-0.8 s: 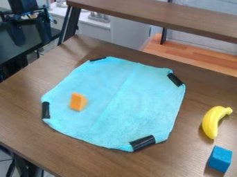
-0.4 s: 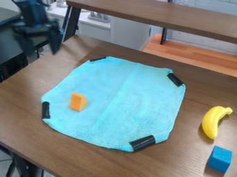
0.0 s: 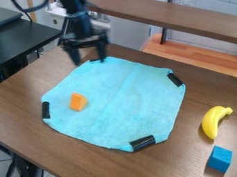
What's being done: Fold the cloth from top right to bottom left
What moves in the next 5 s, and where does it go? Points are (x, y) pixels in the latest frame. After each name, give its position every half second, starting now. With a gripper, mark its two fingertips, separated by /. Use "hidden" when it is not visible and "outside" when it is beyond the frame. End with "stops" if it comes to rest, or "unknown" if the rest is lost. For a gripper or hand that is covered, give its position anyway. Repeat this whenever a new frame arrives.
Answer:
turquoise cloth with black taped corners: (115, 102) (115, 102) (115, 102) (115, 102) (115, 102) (115, 102) (114, 103) (112, 103) (110, 103) (101, 104) (86, 102)
black robot gripper: (78, 65)/(103, 61) (116, 75)/(141, 70) (154, 84)/(179, 79) (167, 82)/(192, 79) (173, 82)/(196, 79) (178, 84)/(190, 80) (169, 79)/(176, 75) (156, 72)/(162, 69) (143, 65)/(147, 63) (103, 64)/(106, 63) (58, 65)/(62, 64)

